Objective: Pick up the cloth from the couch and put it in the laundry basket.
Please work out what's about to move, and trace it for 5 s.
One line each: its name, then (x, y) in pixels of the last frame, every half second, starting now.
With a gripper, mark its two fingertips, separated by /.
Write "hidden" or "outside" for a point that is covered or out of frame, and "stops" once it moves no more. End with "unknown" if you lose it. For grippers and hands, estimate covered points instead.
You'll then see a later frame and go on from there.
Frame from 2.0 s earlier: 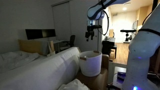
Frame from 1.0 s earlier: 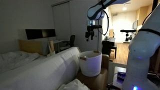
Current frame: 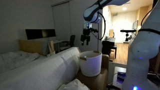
gripper: (87, 45)/(83, 45) (82, 51)/(77, 52) (81, 60)/(75, 63) (83, 69)/(77, 72) (82, 70)/(76, 74) (81, 71)/(75, 74) (81, 79)/(75, 82) (82, 81)/(77, 85) (82, 85)/(76, 89) (82, 88)/outside outside

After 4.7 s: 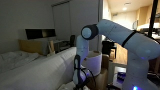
white cloth: (74, 88) (74, 89) (74, 89) (74, 89) (74, 89) (74, 87) (74, 86) (74, 83) (74, 81) (73, 82) (71, 73)
gripper: outside outside outside outside outside (78, 87)/(77, 88) (76, 79)/(75, 80) (74, 70)/(73, 71) (74, 68)/(73, 68) (73, 69)/(72, 70) (68, 58)/(67, 58)

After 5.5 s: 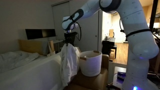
white cloth: (69, 63) (69, 50) (71, 45) (74, 41) (78, 38) (82, 36) (84, 35) (84, 35) (85, 36) (86, 37) (88, 38)
gripper: (68, 46)/(68, 46) (69, 34)/(69, 34) (72, 28)/(71, 28) (75, 26)/(75, 26) (80, 25)/(79, 25) (84, 23)/(83, 23) (85, 20)/(84, 20) (85, 20)/(84, 20) (85, 23)/(84, 23) (87, 24)/(86, 24) (89, 25)/(88, 25)

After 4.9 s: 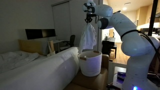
white cloth: (88, 38) (90, 39) (90, 40) (89, 41) (89, 44) (89, 45) (90, 48) (90, 50) (90, 52) (90, 53) (90, 53)
gripper: (89, 25)/(88, 25) (90, 26)/(89, 26) (90, 27)/(89, 27) (89, 28)/(89, 28) (89, 31)/(88, 31) (89, 33)/(88, 33) (90, 35)/(89, 35) (90, 39)/(90, 39) (91, 43)/(91, 43) (92, 44)/(91, 44) (92, 44)/(91, 45)

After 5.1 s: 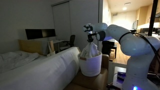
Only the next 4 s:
white cloth: (90, 53) (90, 55) (90, 57) stops
gripper: (92, 44)/(91, 45) (91, 47)/(90, 47) (91, 52)/(90, 52) (91, 55)/(91, 55) (91, 55)/(91, 55) (92, 54)/(90, 55) (92, 51)/(89, 53) (90, 47)/(87, 49) (88, 44)/(85, 45)

